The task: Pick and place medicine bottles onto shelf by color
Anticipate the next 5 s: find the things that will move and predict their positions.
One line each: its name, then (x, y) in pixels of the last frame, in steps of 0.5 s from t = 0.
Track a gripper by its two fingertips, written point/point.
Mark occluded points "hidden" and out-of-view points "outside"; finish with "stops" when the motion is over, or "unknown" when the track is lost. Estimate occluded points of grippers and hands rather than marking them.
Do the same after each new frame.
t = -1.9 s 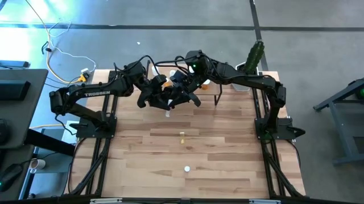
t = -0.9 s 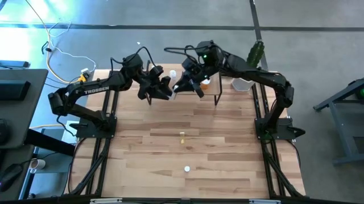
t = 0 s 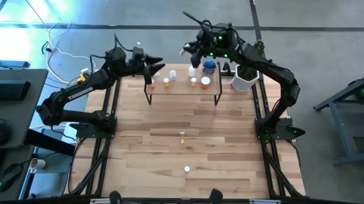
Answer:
robot's left gripper: (163, 60)/(165, 65) (156, 57)/(159, 62) (149, 51)/(154, 56) (148, 53)/(153, 58) (148, 56)/(153, 60) (148, 56)/(153, 61) (148, 56)/(153, 61) (148, 56)/(153, 61) (148, 56)/(153, 61) (148, 57)/(153, 62) (156, 78)/(159, 84)
robot's right gripper: (184, 48)/(185, 47) (181, 52)/(182, 50) (182, 45)/(184, 44) (179, 56)/(181, 54) (179, 65)/(180, 63) (182, 64)/(183, 62) (182, 64)/(184, 63) (182, 66)/(184, 63) (181, 61)/(183, 58) (180, 60)/(183, 57) (187, 72)/(189, 68)

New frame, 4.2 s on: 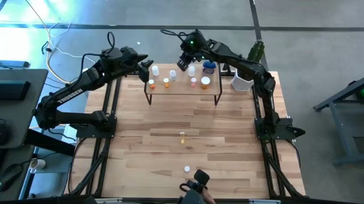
robot's left gripper: (148, 56)/(153, 61) (150, 65)/(154, 70) (158, 85)/(160, 91) (154, 107)/(156, 114) (145, 108)/(148, 114) stops
robot's right gripper: (180, 58)/(183, 55) (181, 64)/(183, 61) (190, 78)/(192, 75) (191, 107)/(192, 103) (188, 123)/(191, 120) (183, 132)/(187, 130) (180, 134)/(185, 132) (175, 131)/(180, 128) (181, 133)/(186, 131) (180, 136)/(186, 134) (182, 138)/(185, 137)

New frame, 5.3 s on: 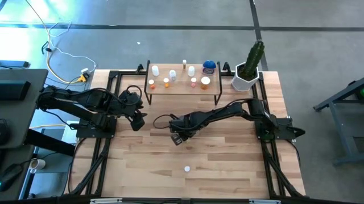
clear bottle with yellow pills: (182, 138) hidden (166, 87) (158, 73) (157, 69) (158, 65) (159, 64) (158, 65) (158, 67) (164, 68) (168, 69)
robot's left gripper: (143, 108)/(147, 114) (144, 106)/(147, 112) (142, 95)/(146, 101) (150, 85)/(153, 91) (155, 74)/(157, 81) (164, 67)/(165, 74) (166, 65)/(167, 69) (166, 66)/(167, 69) (162, 66)/(164, 69) (166, 69)/(167, 72) (172, 70)/(173, 73)
robot's right gripper: (184, 137)/(185, 136) (173, 122)/(175, 121) (166, 91)/(167, 90) (157, 76)/(158, 74) (156, 71)/(156, 69) (158, 66)/(158, 64) (158, 67)/(158, 64) (158, 67)/(158, 65) (165, 68)/(165, 61) (165, 66)/(165, 56) (167, 71)/(167, 62)

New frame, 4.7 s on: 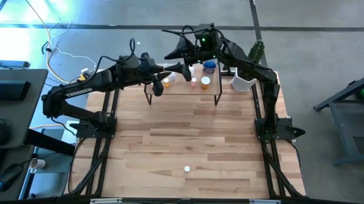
clear bottle with yellow pills: (167, 69) (168, 70) (169, 70) (169, 70) (169, 70) (169, 59) (170, 51) (173, 51) (169, 49) (171, 55) (177, 59)
robot's left gripper: (169, 69)/(171, 72) (172, 70)/(174, 73) (172, 70)/(174, 73) (172, 70)/(174, 73) (171, 69)/(174, 75) (166, 65)/(171, 73) (155, 57)/(161, 65) (150, 54)/(156, 62) (145, 49)/(152, 57) (138, 43)/(145, 51) (138, 42)/(145, 50)
robot's right gripper: (165, 69)/(165, 59) (168, 72)/(167, 64) (167, 71)/(167, 66) (167, 71)/(167, 67) (167, 71)/(167, 67) (167, 62)/(167, 59) (167, 46)/(169, 42) (171, 52)/(173, 49) (165, 48)/(168, 45) (169, 54)/(172, 51) (174, 55)/(177, 52)

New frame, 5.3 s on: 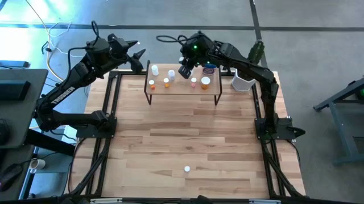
clear bottle with yellow pills: (182, 61) (196, 66) (208, 73) (215, 81) (214, 85) stops
robot's left gripper: (138, 42)/(145, 49) (138, 42)/(145, 49) (138, 42)/(145, 49) (138, 42)/(145, 49) (138, 43)/(145, 50) (138, 43)/(145, 50) (138, 46)/(145, 53) (138, 46)/(145, 53) (143, 57)/(148, 64) (156, 90)/(157, 98) (159, 125)/(156, 134)
robot's right gripper: (180, 62)/(182, 59) (192, 66)/(194, 63) (208, 70)/(210, 67) (212, 79)/(214, 77) (212, 84)/(214, 81) (210, 87)/(212, 85) (210, 88)/(213, 85) (210, 86)/(214, 82) (209, 88)/(212, 84) (206, 107)/(207, 102) (200, 122)/(201, 115)

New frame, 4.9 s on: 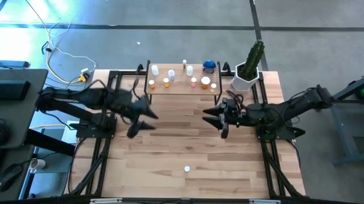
white-capped bottle with purple contents: (187, 169) (187, 169) (187, 169) (187, 169) (187, 169) (187, 169) (187, 169) (187, 169) (181, 157) (181, 119) (184, 86)
robot's left gripper: (158, 118)/(156, 127) (156, 142)/(153, 152) (153, 148)/(150, 157) (153, 147)/(150, 157) (153, 146)/(151, 155) (153, 145)/(151, 155) (153, 145)/(151, 155) (153, 145)/(151, 155) (154, 143)/(152, 152) (155, 137)/(155, 147) (161, 114)/(163, 123)
robot's right gripper: (202, 117)/(203, 111) (196, 143)/(196, 135) (190, 167)/(189, 160) (187, 173)/(185, 166) (187, 174)/(185, 167) (187, 173)/(185, 166) (186, 174)/(185, 167) (186, 172)/(185, 168) (179, 160)/(179, 155) (175, 122)/(176, 118) (181, 87)/(183, 84)

